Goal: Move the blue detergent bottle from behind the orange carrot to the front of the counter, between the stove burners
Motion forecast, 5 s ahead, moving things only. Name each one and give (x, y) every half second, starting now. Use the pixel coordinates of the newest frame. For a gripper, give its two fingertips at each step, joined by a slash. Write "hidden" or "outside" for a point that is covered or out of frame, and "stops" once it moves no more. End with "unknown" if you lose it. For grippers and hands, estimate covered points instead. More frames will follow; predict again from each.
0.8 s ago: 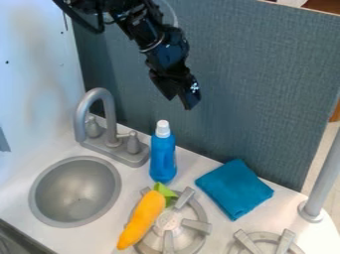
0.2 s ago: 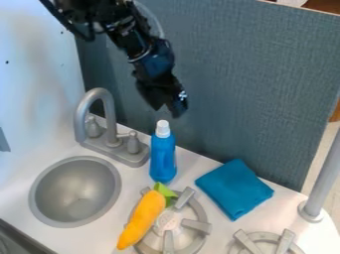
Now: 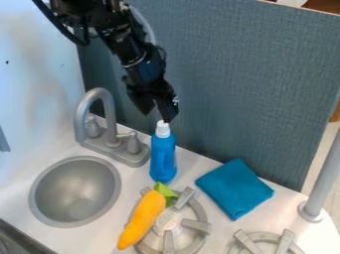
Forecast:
blue detergent bottle: (163, 154) (163, 154) (163, 154) (167, 154) (171, 155) (180, 155) (193, 138) (201, 174) (207, 212) (210, 234) (205, 247)
robot gripper: (146, 115)/(167, 123) (151, 118)/(173, 127) (157, 123)/(180, 132) (161, 133)/(184, 143) (167, 136)/(182, 143) (173, 133)/(187, 139) (180, 113)/(193, 118) (187, 148)/(200, 155) (192, 186)/(206, 193) (195, 209)/(209, 218) (193, 224)/(207, 235)

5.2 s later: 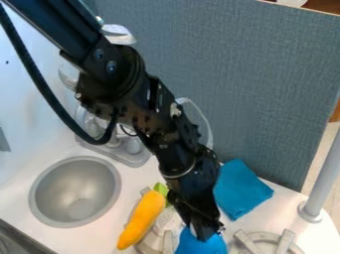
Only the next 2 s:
robot gripper: (189, 230)/(203, 241) (193, 238)/(207, 250) (198, 240)/(212, 252) (192, 246)/(218, 252) (211, 237)/(238, 252)

